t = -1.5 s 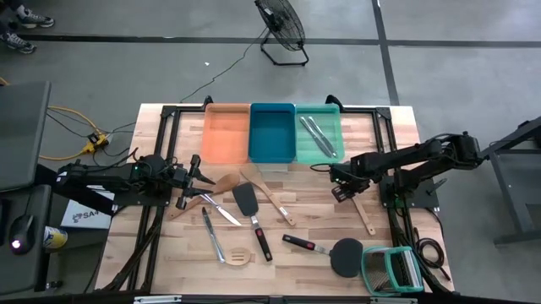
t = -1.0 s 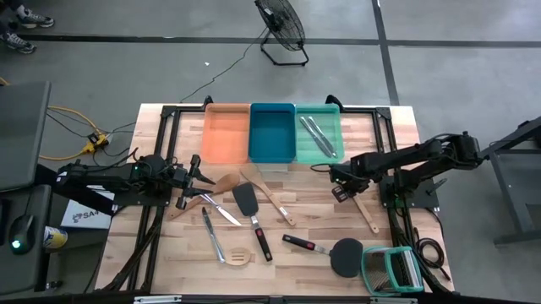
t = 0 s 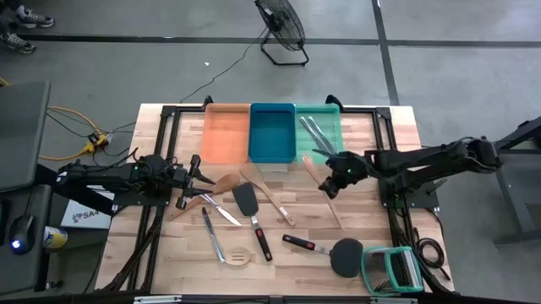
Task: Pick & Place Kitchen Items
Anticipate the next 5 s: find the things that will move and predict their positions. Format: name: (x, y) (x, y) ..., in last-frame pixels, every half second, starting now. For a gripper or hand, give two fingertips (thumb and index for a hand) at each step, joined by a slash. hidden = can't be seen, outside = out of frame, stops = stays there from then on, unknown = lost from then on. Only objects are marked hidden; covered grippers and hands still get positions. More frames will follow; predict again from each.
wooden fork: (323, 191) (303, 165) (283, 139) (278, 125) (274, 122) (272, 129) (272, 129) (274, 128) (275, 129) (277, 131) (279, 139)
human hand: outside outside outside outside (287, 290)/(292, 275) (272, 288)/(283, 263) (274, 276)/(284, 254) stops
robot's right gripper: (319, 187)/(320, 186) (304, 162)/(305, 160) (282, 138)/(283, 135) (272, 118)/(274, 116) (271, 119)/(274, 118) (268, 126)/(271, 125) (268, 123)/(271, 122) (270, 124)/(272, 123) stops

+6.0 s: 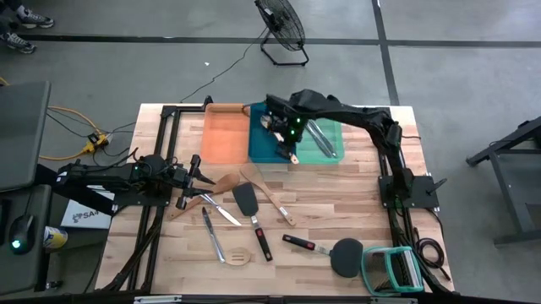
robot's right gripper: (285, 153)/(287, 147) (285, 189)/(286, 182) (273, 189)/(277, 184) (270, 193)/(278, 185) (268, 200)/(276, 192) (270, 202)/(276, 195) (276, 203)/(278, 200) (279, 198)/(280, 197) (280, 197)/(281, 197) (279, 198)/(283, 189) (284, 203)/(288, 195)

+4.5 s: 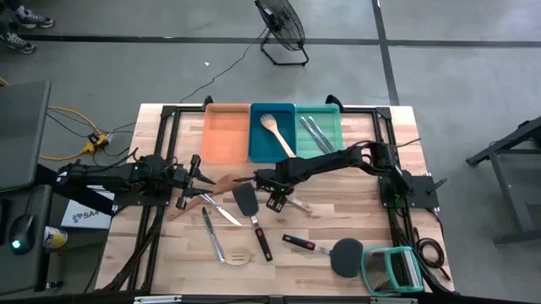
light wooden spoon: (274, 193) (274, 193) (274, 193) (274, 193) (276, 191) (278, 183) (276, 168) (278, 147) (281, 134) stops
human hand: outside outside outside outside outside outside outside outside (291, 302)/(298, 298) (285, 299)/(289, 293) (280, 299)/(280, 290)
robot's right gripper: (279, 198)/(283, 189) (285, 203)/(288, 196) (286, 202)/(287, 199) (285, 200)/(287, 196) (286, 200)/(288, 197) (286, 192)/(288, 189) (286, 174)/(288, 171) (282, 156)/(284, 154) (287, 138)/(289, 137) (286, 138)/(289, 137) (282, 140)/(286, 139)

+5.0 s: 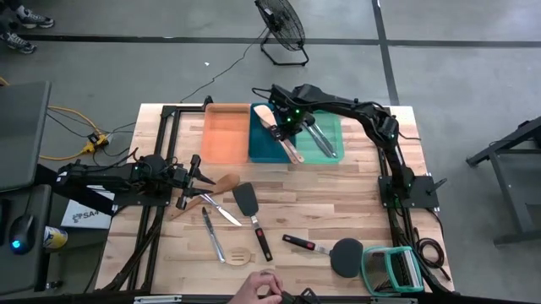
robot's right gripper: (283, 140)/(286, 139) (281, 141)/(284, 140) (280, 140)/(284, 138) (281, 141)/(285, 139) (281, 143)/(285, 141) (278, 141)/(284, 139) (282, 149)/(287, 145) (296, 185)/(298, 178) (314, 218)/(315, 209) (324, 241)/(324, 233) (325, 250)/(324, 239)

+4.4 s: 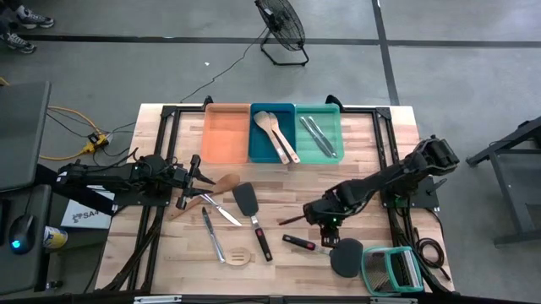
round black spatula: (325, 253) (325, 253) (325, 253) (325, 253) (325, 253) (324, 250) (320, 243) (307, 225) (290, 199) (271, 173) (270, 172)
robot's left gripper: (216, 185)/(214, 192) (216, 185)/(214, 192) (216, 185)/(214, 192) (216, 185)/(214, 192) (216, 185)/(214, 192) (216, 185)/(214, 192) (216, 184)/(214, 191) (216, 173)/(214, 179) (212, 161)/(211, 167) (216, 151)/(216, 156) (244, 150)/(244, 156)
robot's right gripper: (325, 237)/(325, 229) (325, 249)/(324, 239) (322, 256)/(322, 242) (320, 254)/(321, 241) (321, 251)/(322, 243) (321, 250)/(321, 246) (316, 244)/(316, 241) (304, 225)/(305, 221) (280, 199)/(280, 196) (265, 175)/(265, 172) (263, 173)/(263, 170)

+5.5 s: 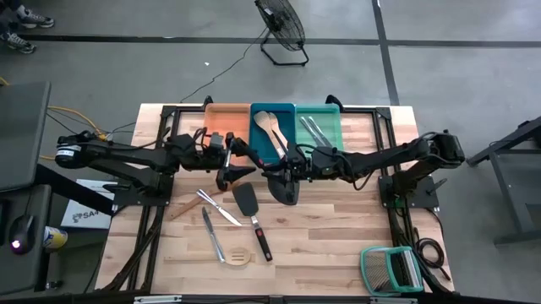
round black spatula: (270, 172) (269, 172) (267, 171) (265, 169) (257, 159) (244, 143) (232, 130) (224, 121) (226, 123) (227, 124) (227, 119)
robot's left gripper: (258, 150)/(256, 166) (257, 148)/(256, 160) (257, 152)/(257, 157) (257, 153)/(257, 158) (245, 136)/(246, 139) (236, 121)/(237, 125) (214, 103)/(216, 104) (212, 102)/(214, 102) (216, 103)/(218, 103) (218, 103)/(220, 105) (218, 91)/(220, 94)
robot's right gripper: (263, 172)/(263, 169) (263, 174)/(263, 171) (263, 176)/(263, 173) (265, 184)/(265, 173) (275, 179)/(276, 168) (277, 175)/(278, 164) (277, 171)/(279, 161) (277, 164)/(281, 154) stops

